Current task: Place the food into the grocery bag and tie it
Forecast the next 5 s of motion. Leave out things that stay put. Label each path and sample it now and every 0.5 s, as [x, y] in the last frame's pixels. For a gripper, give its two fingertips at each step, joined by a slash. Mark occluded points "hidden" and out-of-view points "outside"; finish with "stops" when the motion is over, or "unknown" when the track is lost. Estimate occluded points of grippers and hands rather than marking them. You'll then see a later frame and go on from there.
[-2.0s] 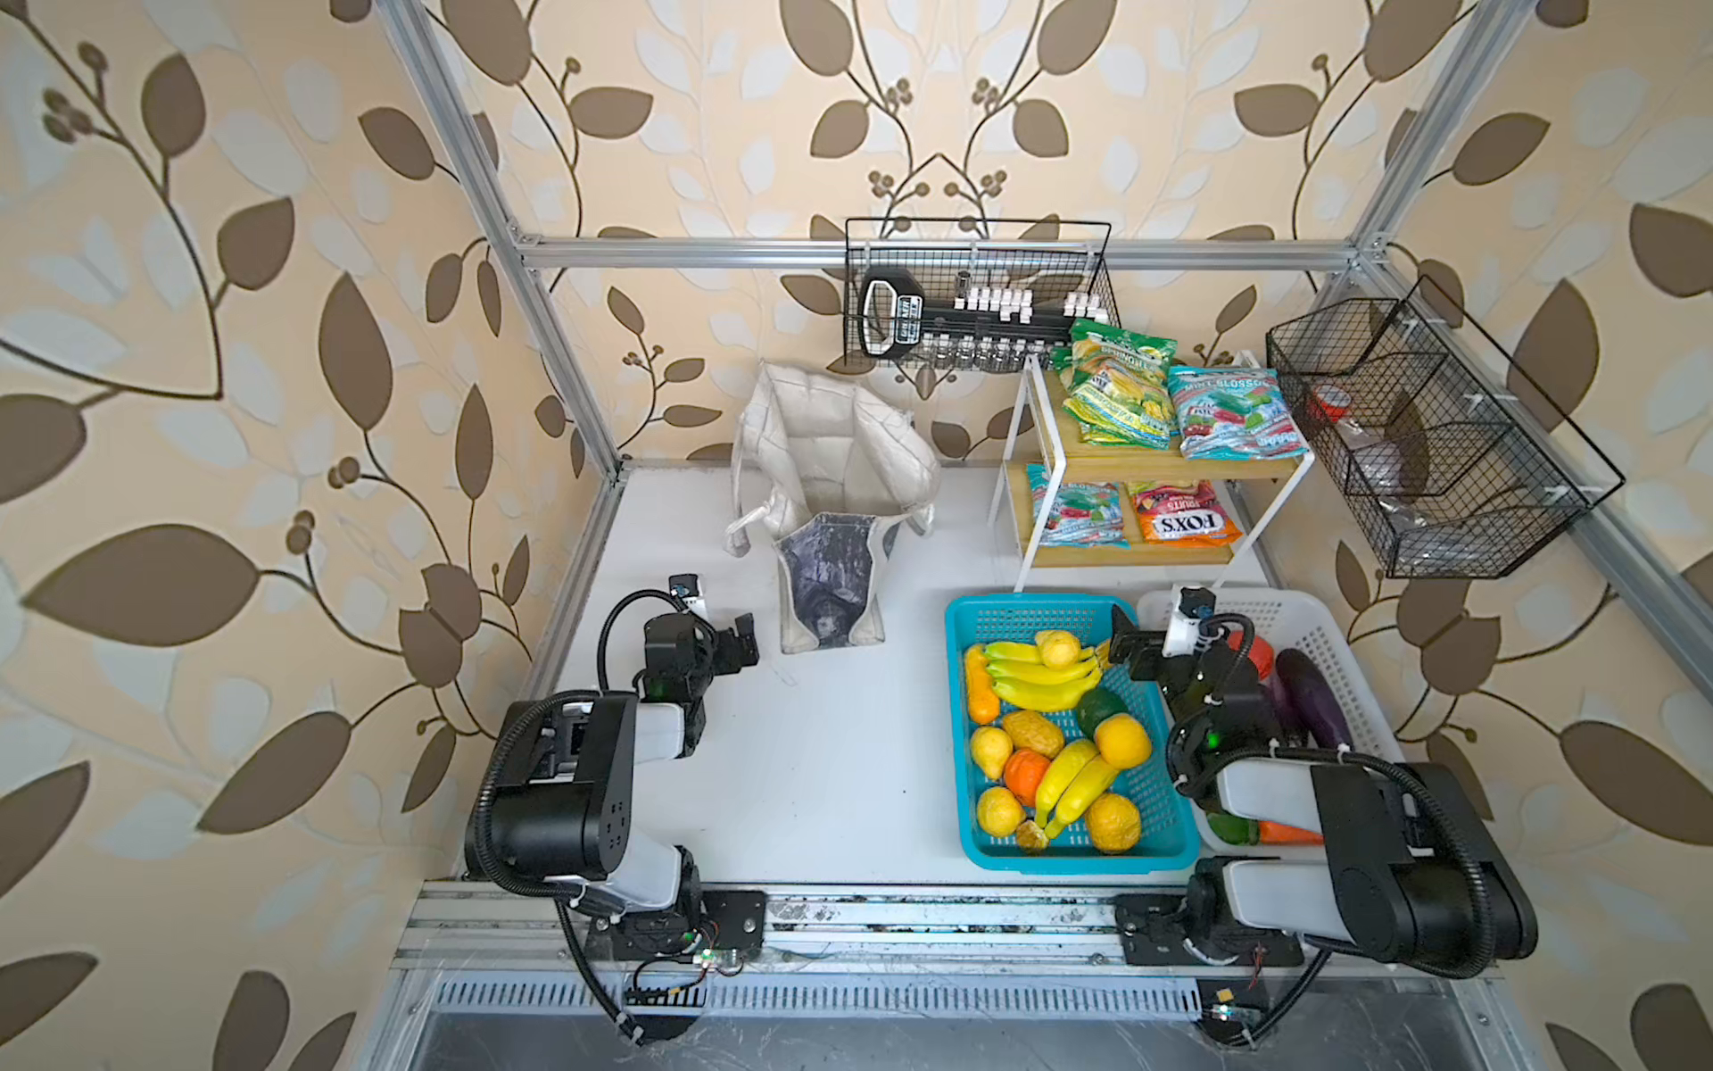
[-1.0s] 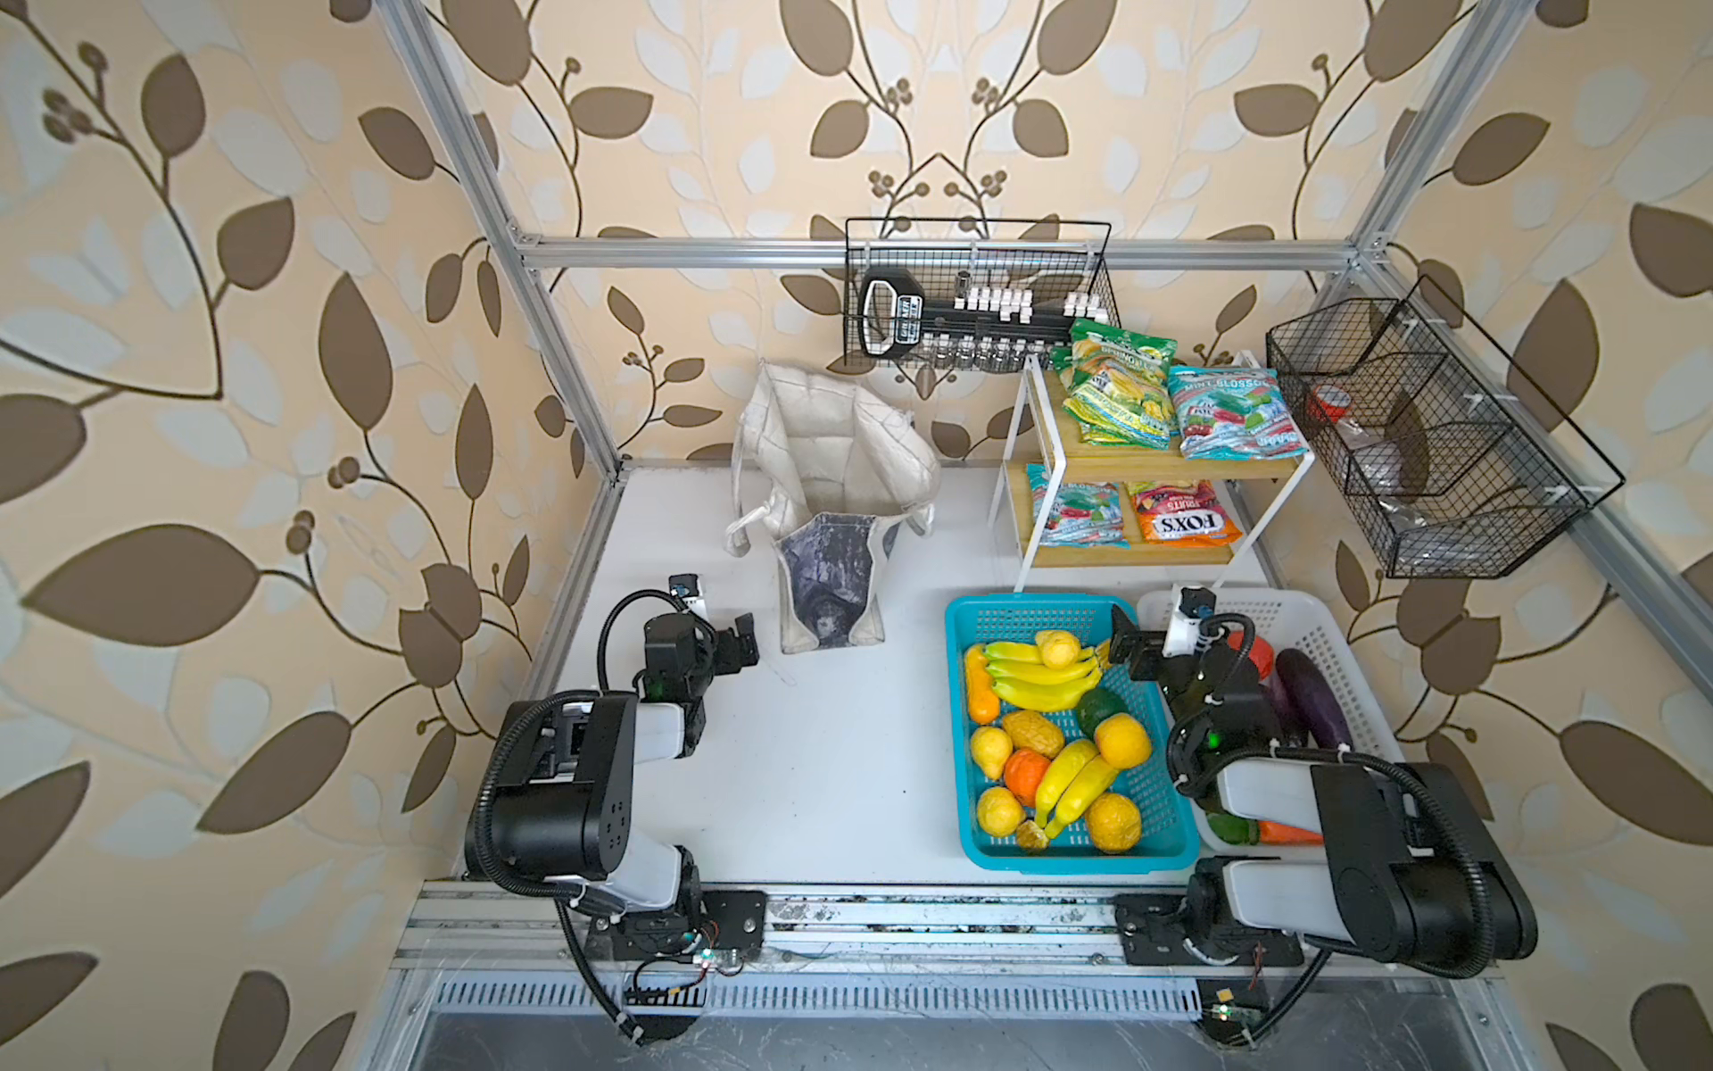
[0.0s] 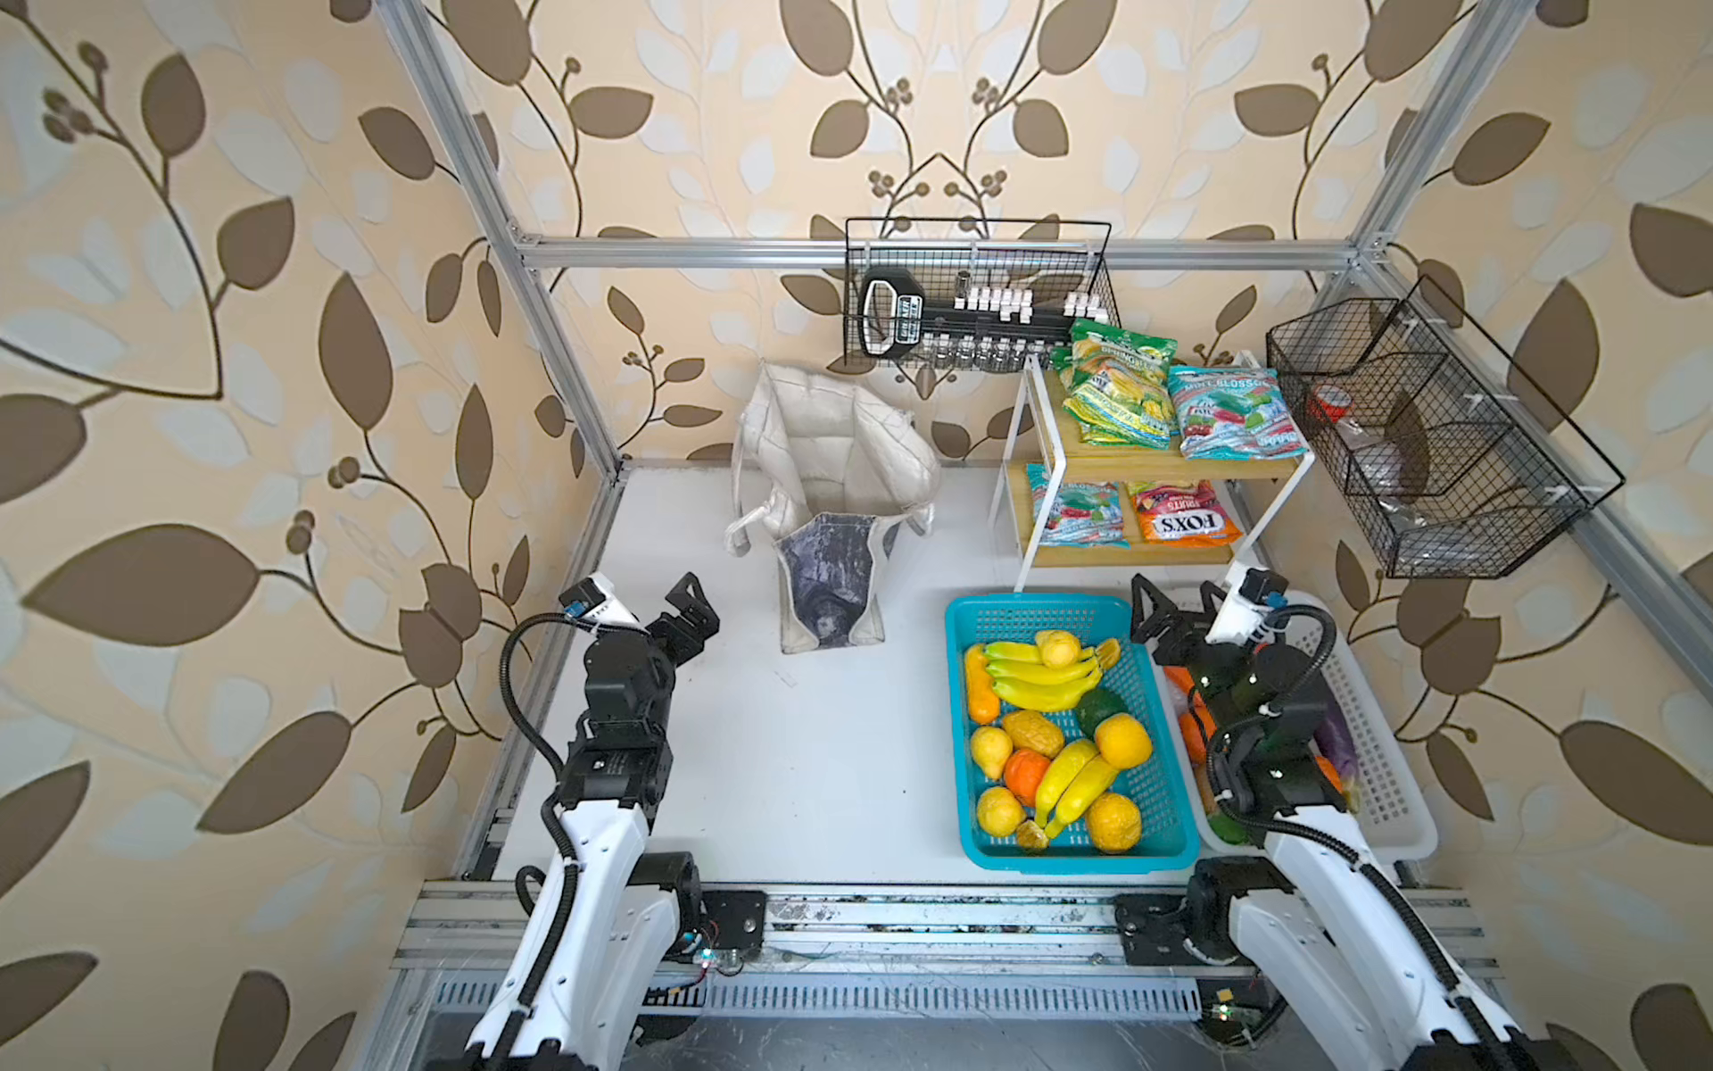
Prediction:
white canvas grocery bag: [832, 498] [834, 498] [836, 498] [838, 498] [830, 515] [827, 522] [826, 537] [825, 563] [821, 575] [816, 585] [810, 587]
robot's left gripper: [640, 612]/[696, 581] [676, 539]/[731, 510] [733, 488]/[791, 473] [776, 498]/[777, 498] [774, 511]/[775, 511] [719, 486]/[791, 482] [755, 523]/[778, 521] [767, 554]/[769, 554] [777, 610]/[778, 609] [754, 607]/[755, 607] [760, 606]/[761, 606]
robot's right gripper: [1136, 579]/[1200, 586] [1078, 570]/[1138, 558] [997, 589]/[1056, 563] [997, 592]/[1057, 567] [988, 595]/[1047, 571] [986, 592]/[1044, 569] [985, 593]/[1043, 570] [982, 595]/[1037, 572] [959, 603]/[1015, 587] [927, 614]/[979, 606] [894, 612]/[925, 608]

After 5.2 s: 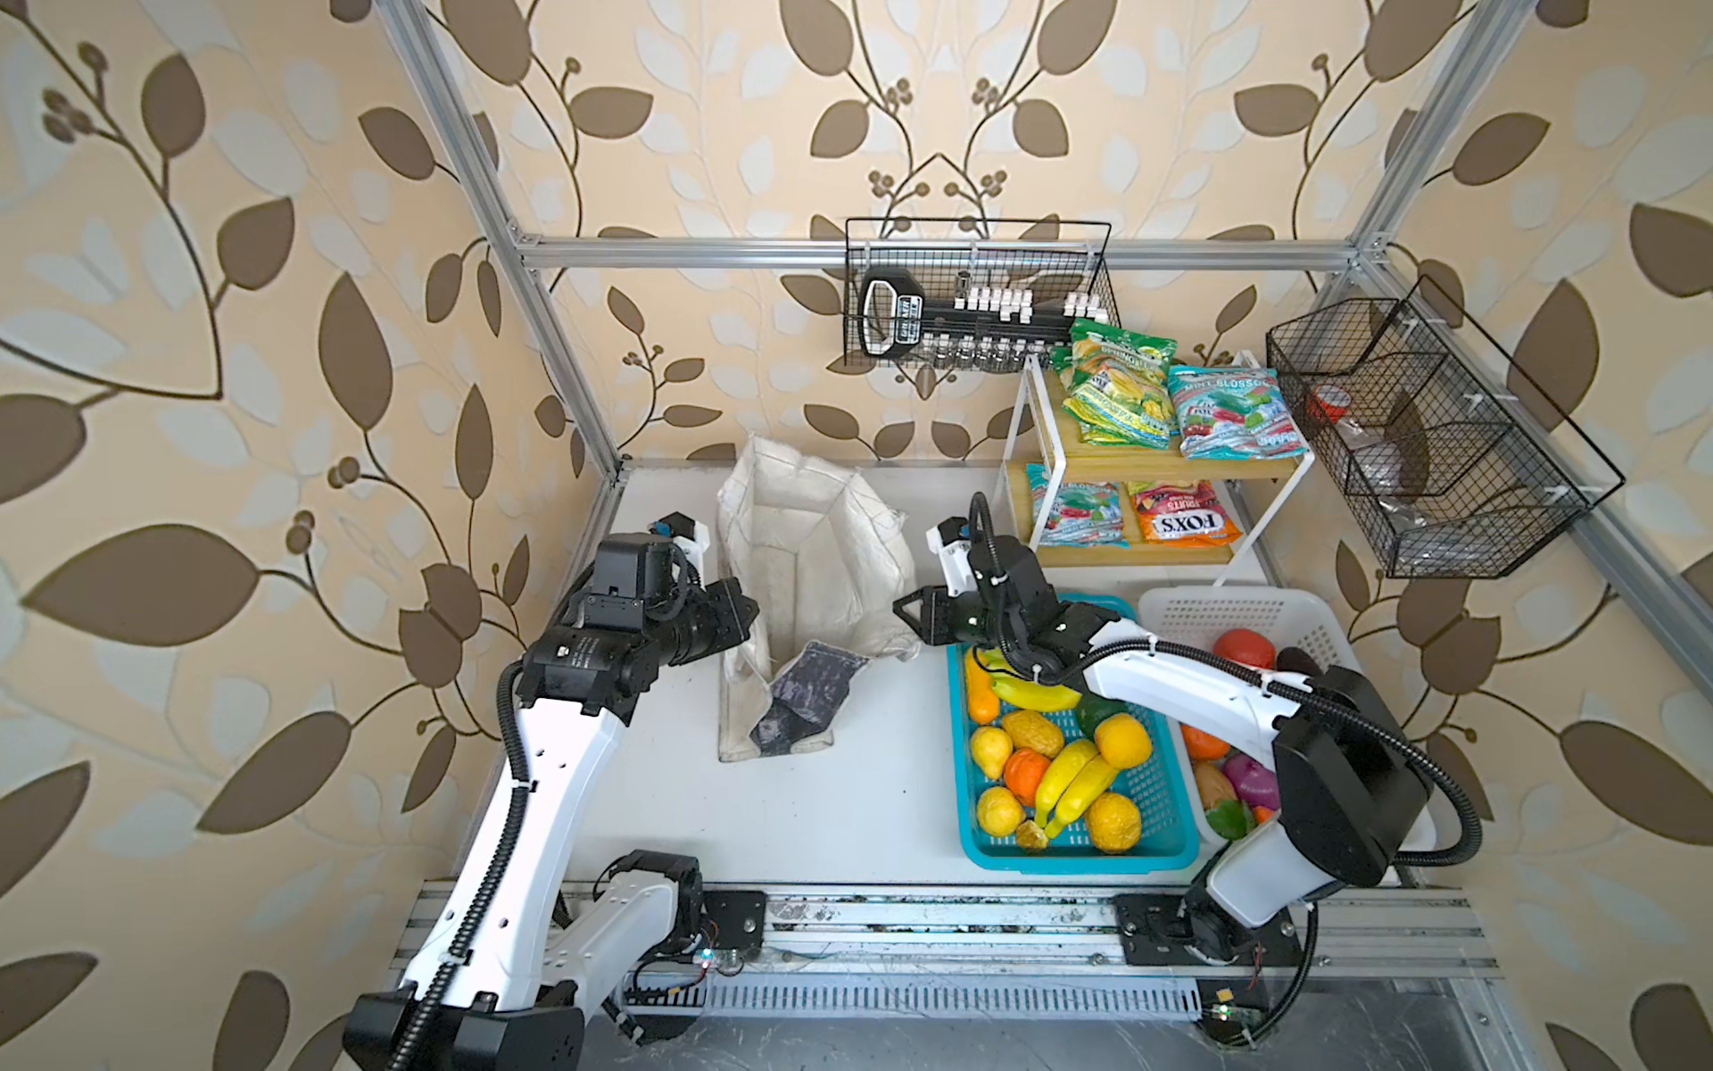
white canvas grocery bag: [808, 586] [816, 627] [838, 605] [846, 621] [848, 643] stops
robot's left gripper: [760, 605]/[761, 605] [784, 617]/[786, 617] [722, 613]/[723, 612] [738, 620]/[742, 619] [709, 616]/[767, 603] [716, 598]/[716, 598] [733, 607]/[733, 607] stops
robot's right gripper: [895, 607]/[907, 606] [880, 623]/[882, 623] [986, 609]/[988, 609] [984, 630]/[986, 630] [974, 631]/[983, 627] [995, 621]/[1001, 619] [975, 627]/[1005, 618] [1051, 624]/[1121, 612] [1061, 677]/[1125, 667] [1072, 718]/[1135, 712] [1080, 731]/[1142, 725]

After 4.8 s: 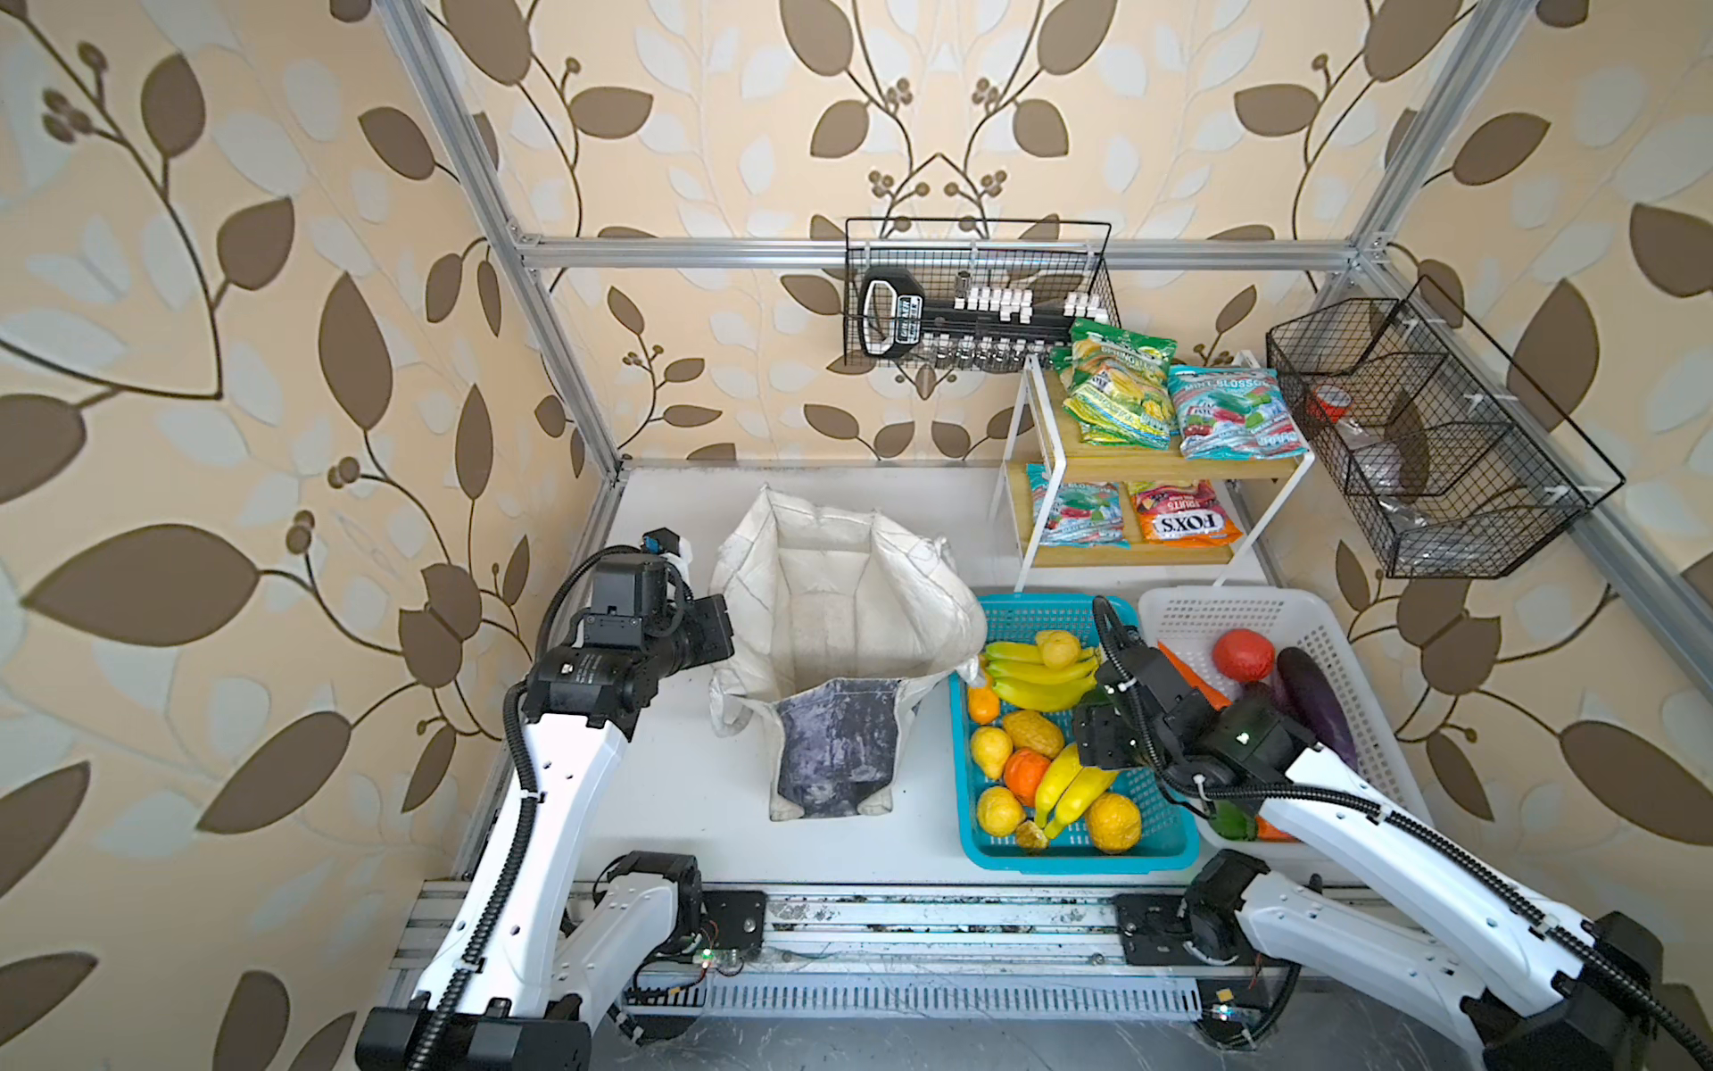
yellow-orange citrus fruit: hidden hidden hidden hidden hidden hidden hidden hidden [1070, 653] [990, 591] [859, 602]
robot's right gripper: [1075, 727]/[1136, 721] [1087, 739]/[1149, 731] [1092, 742]/[1146, 734] [1093, 740]/[1136, 732] [1054, 701]/[1092, 697] [1026, 706]/[1074, 699] [1027, 704]/[1075, 695] [1036, 701]/[1071, 696] [1047, 655]/[1082, 650] [978, 589]/[1013, 578] [840, 609]/[872, 595]

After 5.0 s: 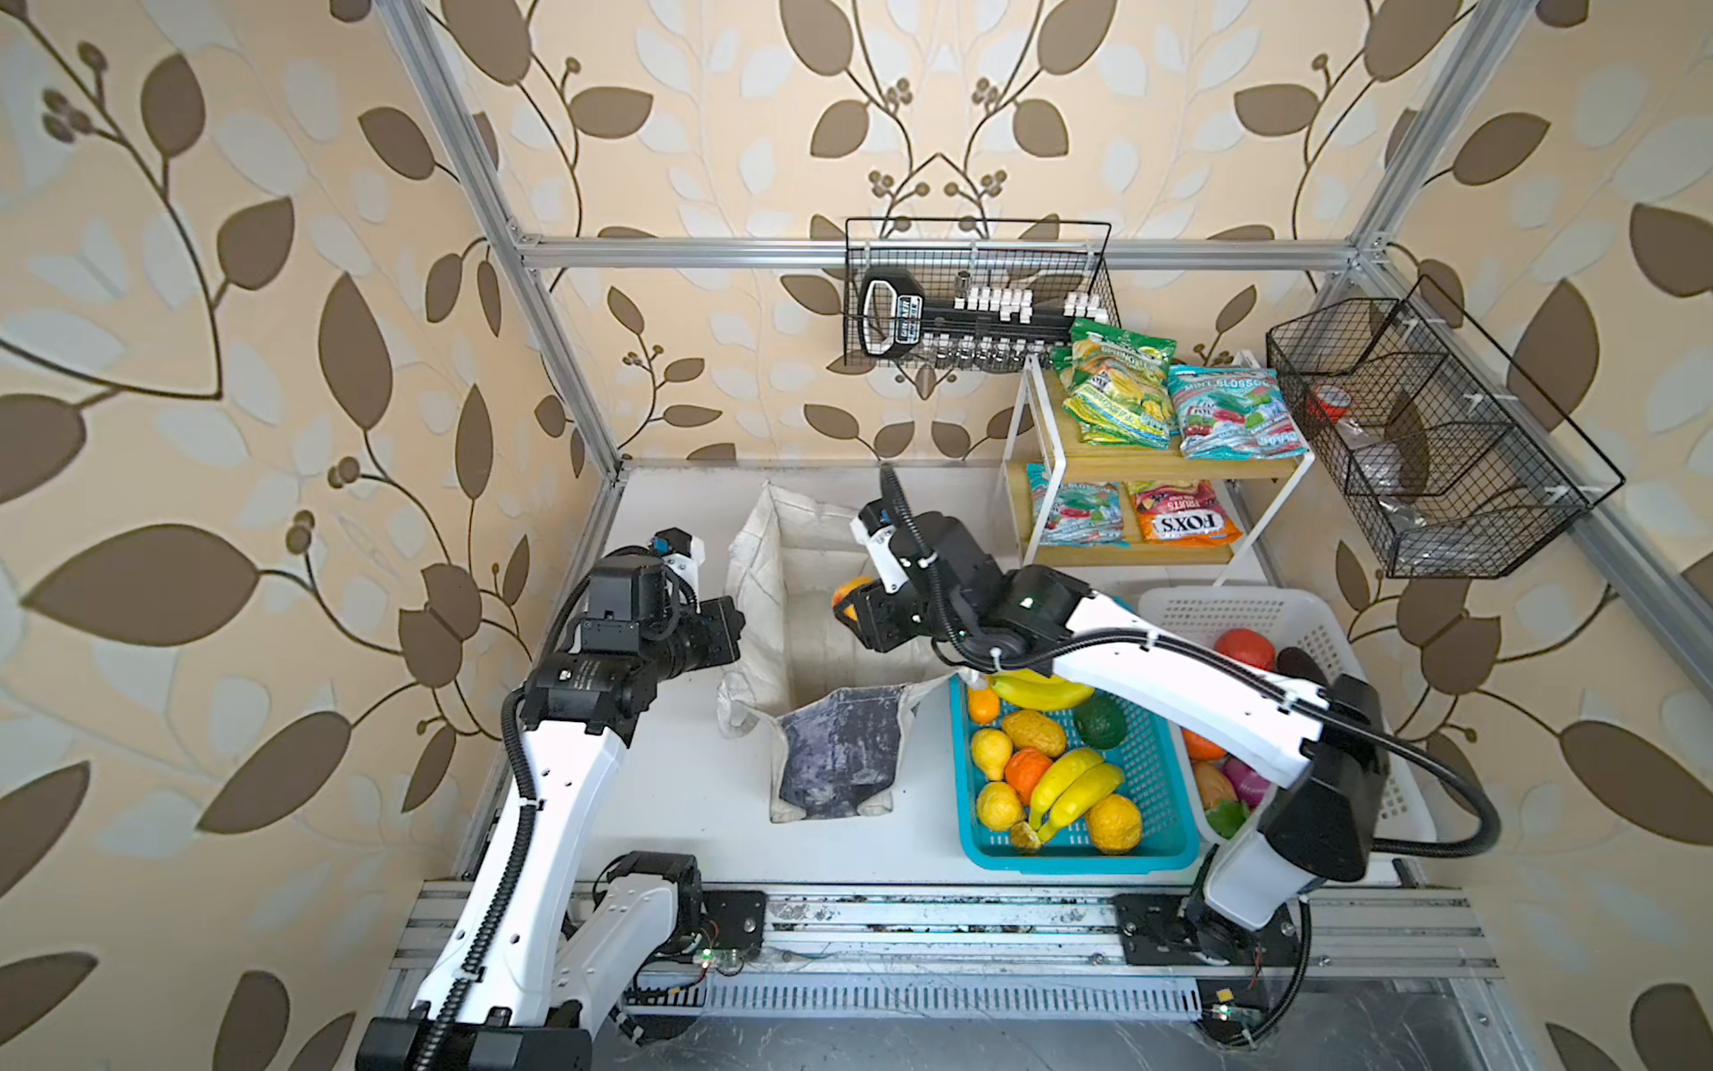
yellow-orange citrus fruit: [859, 602] hidden hidden hidden [835, 677] stops
robot's right gripper: [840, 609]/[872, 595] [807, 655]/[836, 638] [813, 677]/[842, 659] [804, 677]/[838, 661] [801, 664]/[858, 636] [847, 605]/[914, 571] [1026, 610]/[1096, 590] [1054, 705]/[1118, 697] [1059, 701]/[1108, 697] [1067, 707]/[1121, 703] [1074, 711]/[1120, 711]

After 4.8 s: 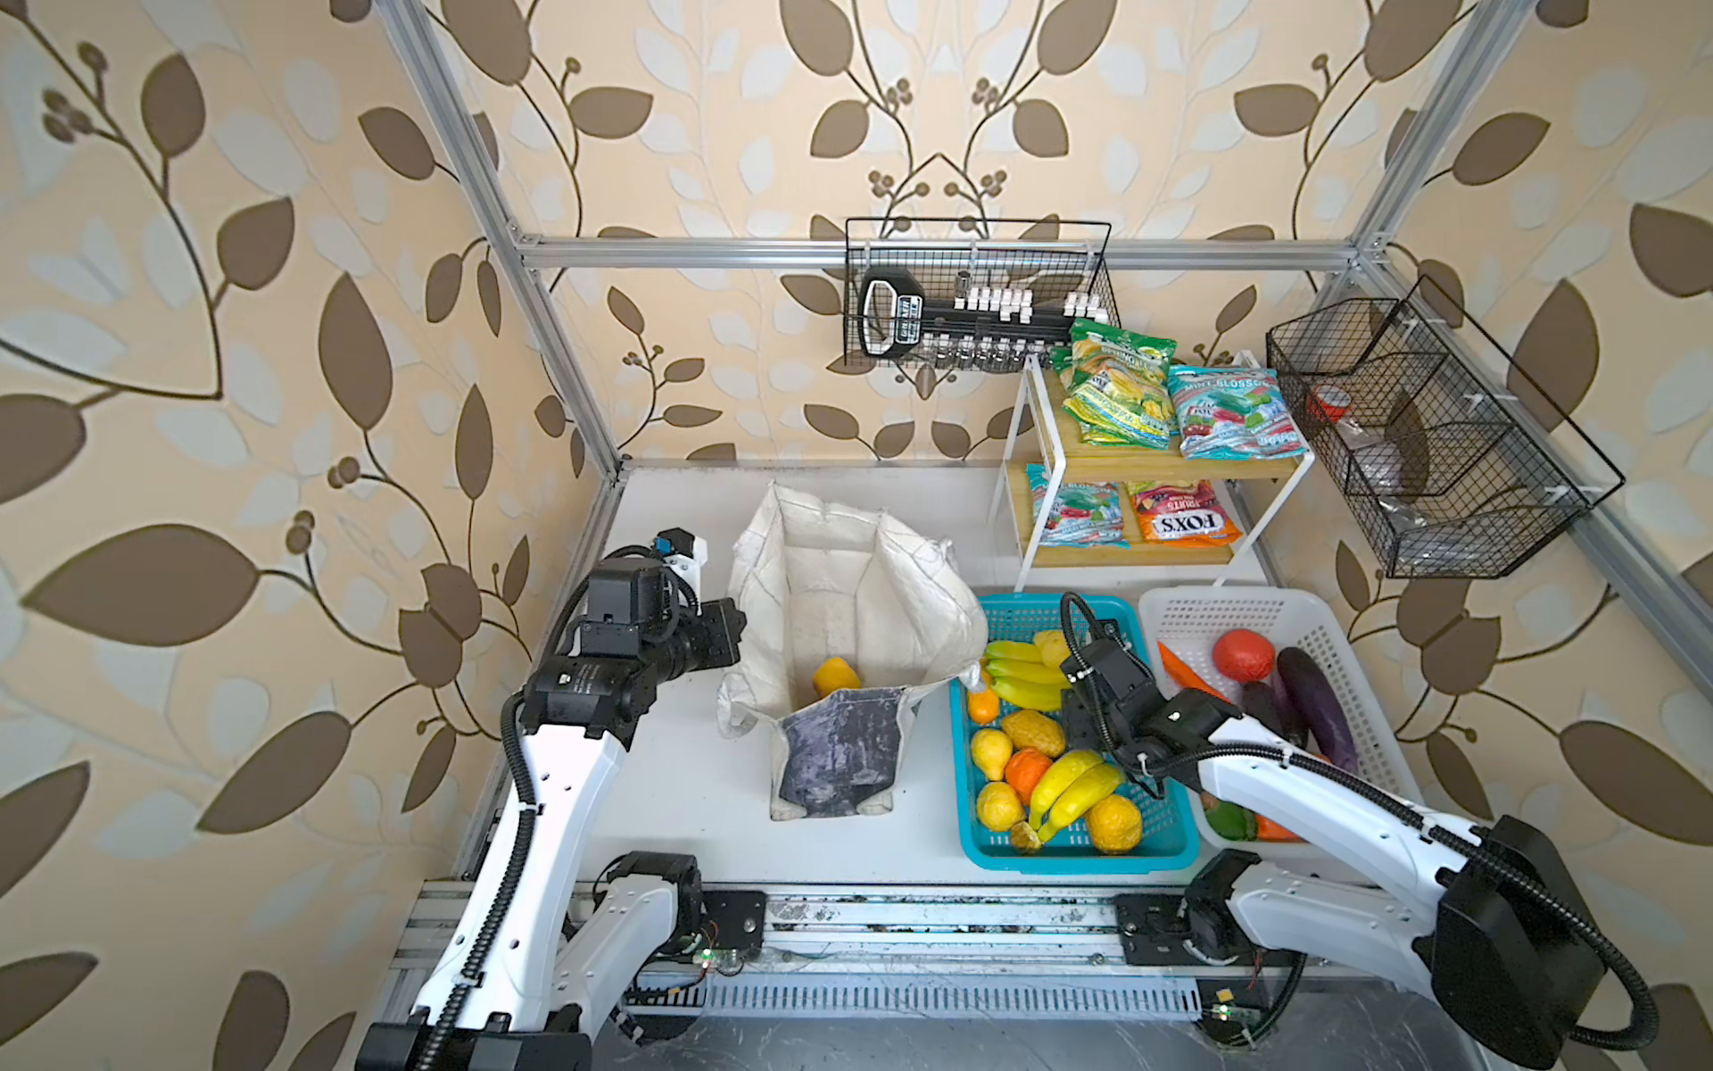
dark green avocado: hidden hidden hidden hidden [1090, 655] [1014, 605] [904, 617] [866, 653] hidden hidden hidden
robot's right gripper: [1071, 708]/[1119, 706] [1069, 705]/[1113, 705] [1064, 716]/[1109, 716] [1067, 691]/[1105, 693] [1075, 648]/[1111, 648] [992, 595]/[1026, 587] [865, 622]/[898, 604] [845, 663]/[875, 646] [844, 686]/[875, 671] [839, 687]/[880, 669] [822, 661]/[881, 631]

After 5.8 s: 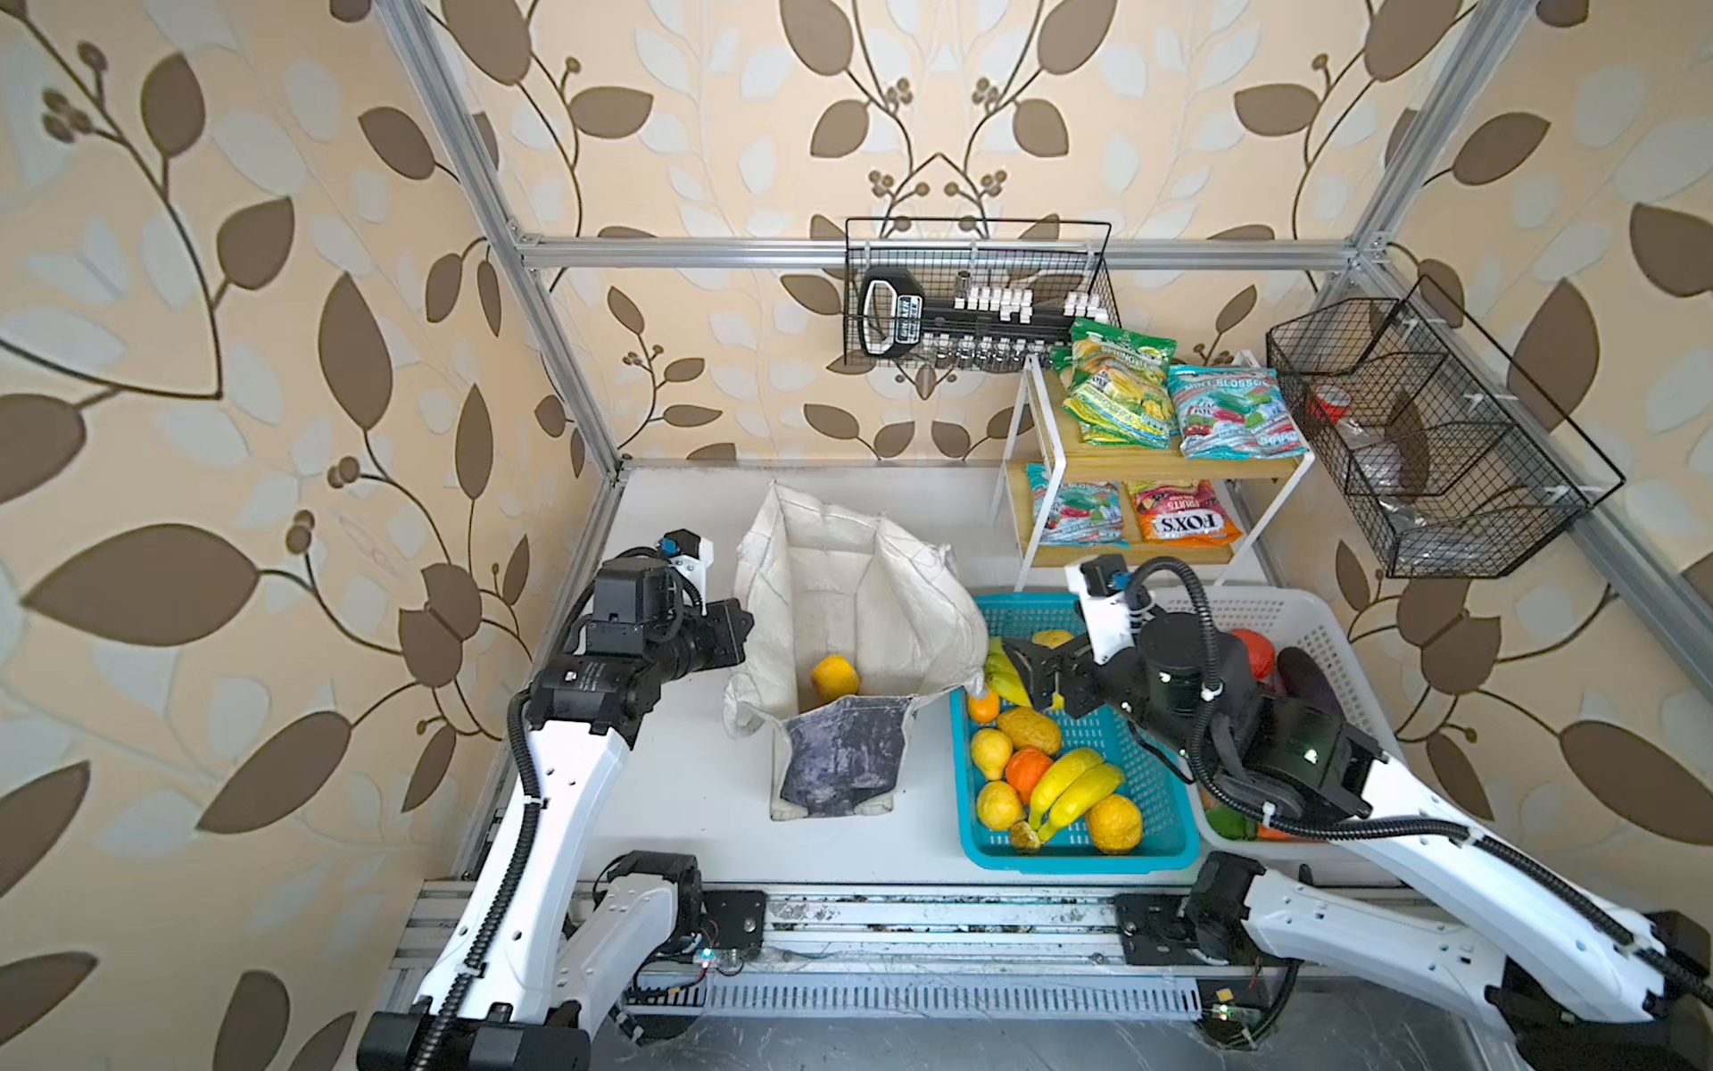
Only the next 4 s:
yellow lemon: [1057, 648] [1057, 648] [1057, 648] [1057, 648] [1054, 647] [1049, 646] [1053, 641] [1062, 625] [977, 599]
robot's right gripper: [1003, 643]/[1071, 609] [1066, 667]/[1125, 664] [1070, 663]/[1110, 664] [1041, 663]/[1086, 662] [1028, 658]/[1074, 656] [1024, 651]/[1065, 650] [1028, 639]/[1064, 639] [1047, 629]/[1082, 628] [966, 599]/[999, 589]

